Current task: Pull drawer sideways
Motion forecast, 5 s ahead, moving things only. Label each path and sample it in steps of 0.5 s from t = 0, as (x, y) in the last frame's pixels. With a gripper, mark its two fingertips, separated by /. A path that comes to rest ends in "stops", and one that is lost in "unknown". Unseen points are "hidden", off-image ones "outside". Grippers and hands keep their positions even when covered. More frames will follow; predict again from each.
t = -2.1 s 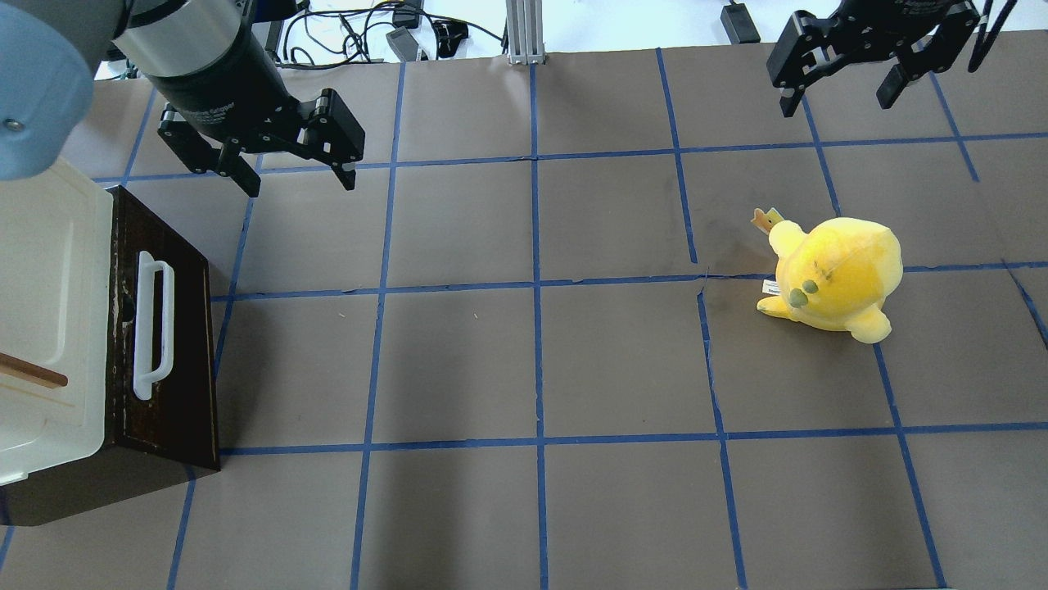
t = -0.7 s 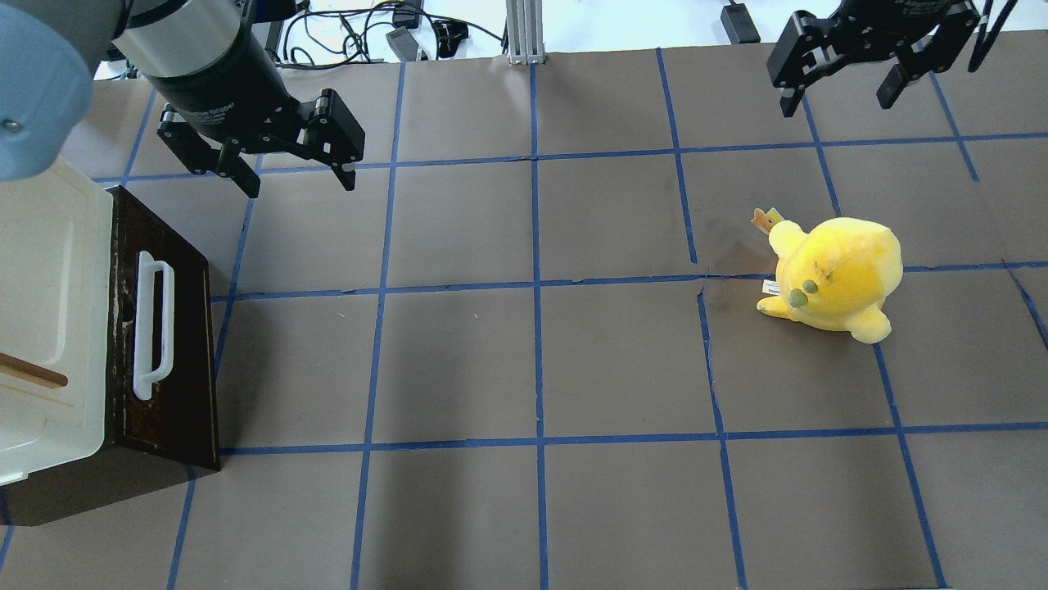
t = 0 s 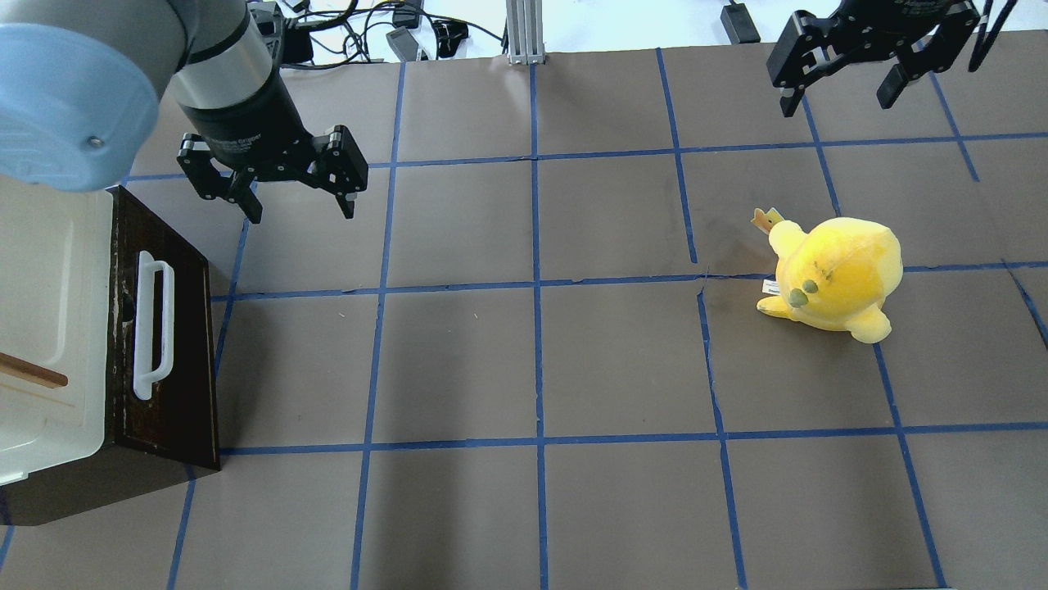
wooden drawer with white handle: (69, 329) (69, 329) (69, 329) (69, 329) (69, 329) (69, 329) (68, 329) (66, 329) (63, 328) (77, 327) (99, 324)
robot's left gripper: (263, 219)/(347, 214) (245, 273)/(325, 288) (251, 293)/(316, 318) (233, 301)/(283, 338) (205, 290)/(249, 334) (162, 290)/(208, 336) (136, 295)/(184, 341) (133, 301)/(168, 335) (145, 314)/(158, 326) (159, 310)/(171, 323) (182, 303)/(193, 316)

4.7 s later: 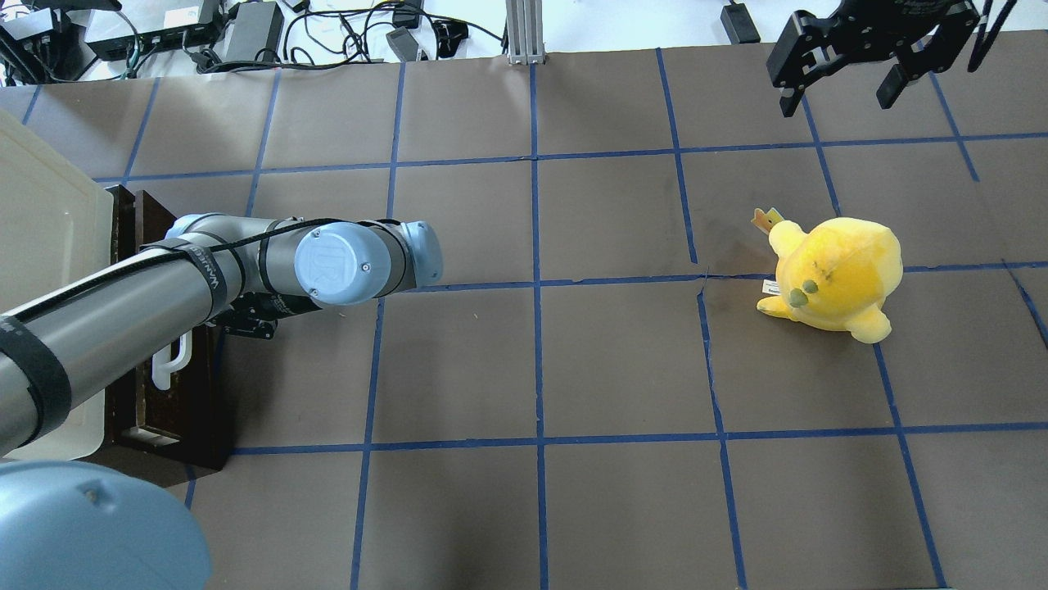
wooden drawer with white handle: (85, 326) (109, 323) (132, 320) (155, 317) (172, 316) (185, 315) (199, 315) (208, 315) (212, 317) stops
robot's left gripper: (170, 307)/(181, 320) (190, 300)/(202, 313) (218, 290)/(228, 303) (242, 284)/(253, 296) (259, 279)/(269, 292) (277, 273)/(286, 287) (283, 267)/(294, 284) (280, 246)/(315, 294) (279, 253)/(320, 299) (278, 274)/(324, 315) (286, 282)/(336, 319)

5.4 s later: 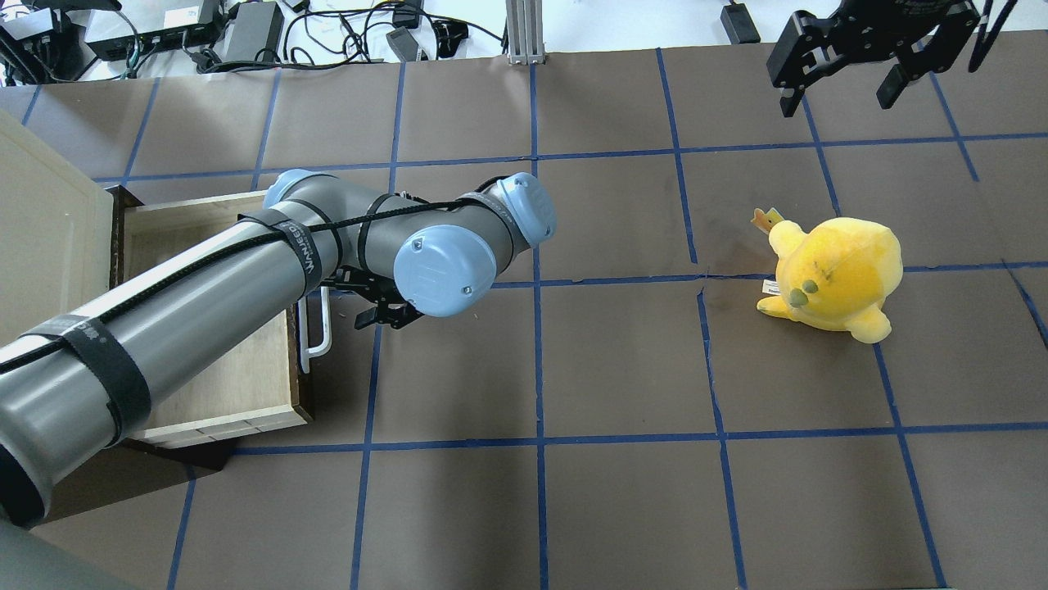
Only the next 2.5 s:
robot's left gripper: (302, 291)/(355, 322) (331, 274)/(397, 301) (334, 250)/(414, 272) (293, 225)/(378, 233) (261, 208)/(346, 205) (259, 208)/(344, 205)

